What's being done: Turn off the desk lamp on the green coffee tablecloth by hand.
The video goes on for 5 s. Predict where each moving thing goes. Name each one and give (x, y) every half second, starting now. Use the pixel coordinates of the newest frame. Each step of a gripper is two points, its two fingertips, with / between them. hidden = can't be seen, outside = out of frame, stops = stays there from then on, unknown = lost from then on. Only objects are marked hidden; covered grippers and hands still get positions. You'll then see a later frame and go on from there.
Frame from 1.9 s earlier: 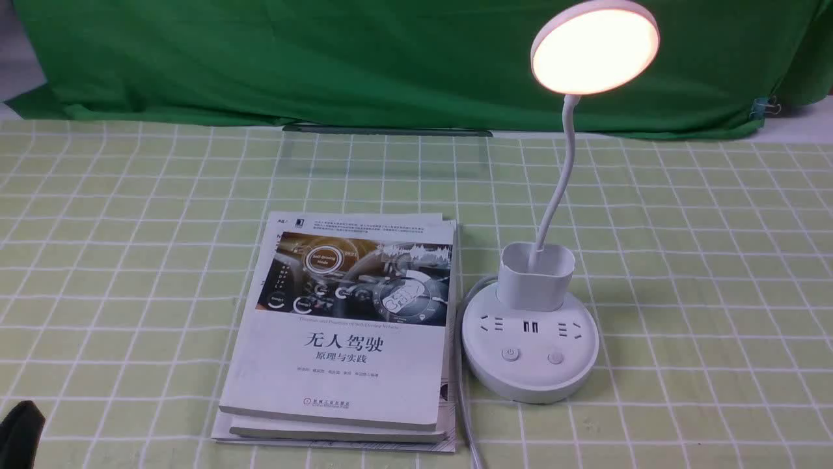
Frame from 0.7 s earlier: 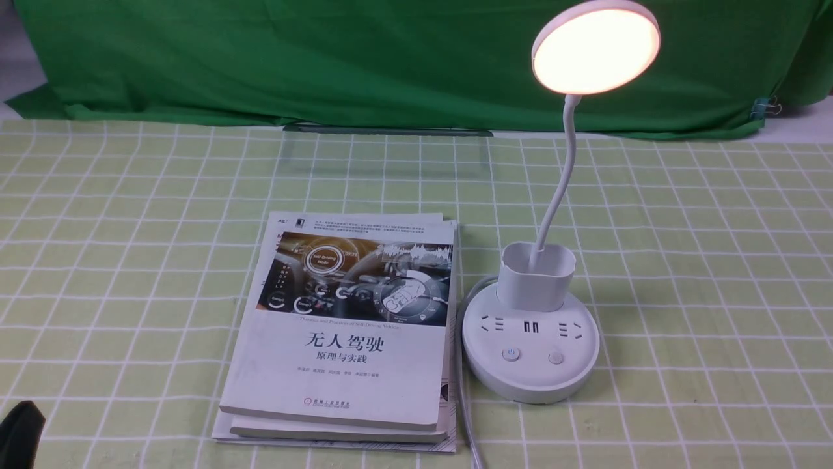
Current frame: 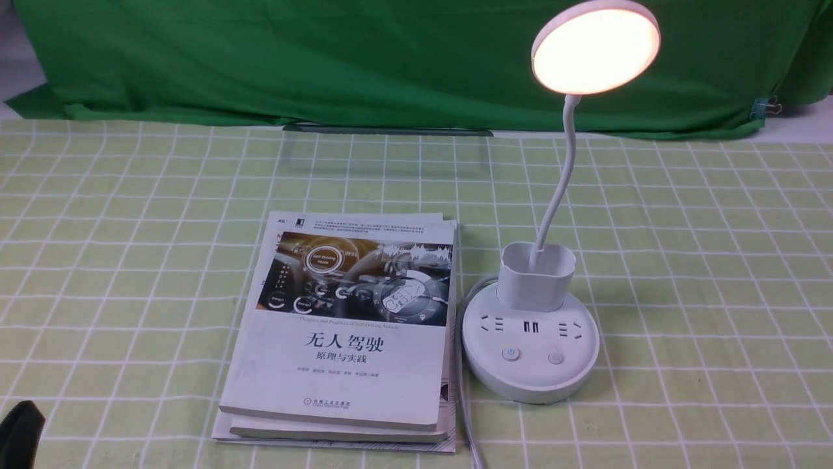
robot's right gripper: outside (812, 316)/(820, 315) (571, 319)/(576, 317) (545, 302)/(550, 300) (543, 298)/(548, 296) (538, 310)/(543, 308) (546, 290)/(552, 287) (539, 324)/(544, 322) (547, 313)/(551, 312) stops

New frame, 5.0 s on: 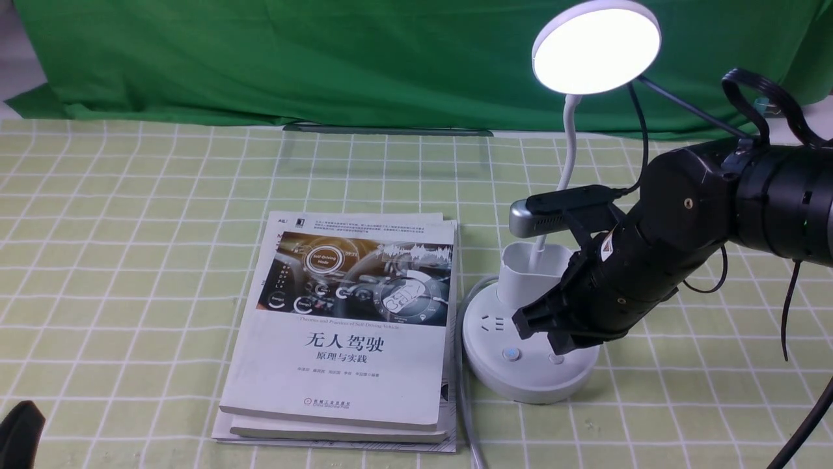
robot's right gripper: (545, 308)/(550, 306) (543, 314)/(548, 312) (544, 320)/(548, 319) (546, 279)/(551, 277) (545, 295)/(550, 293) (543, 310)/(548, 308) (545, 312)/(549, 310) (625, 323)/(630, 321) (682, 322)/(690, 320) (807, 304)/(812, 303) outside

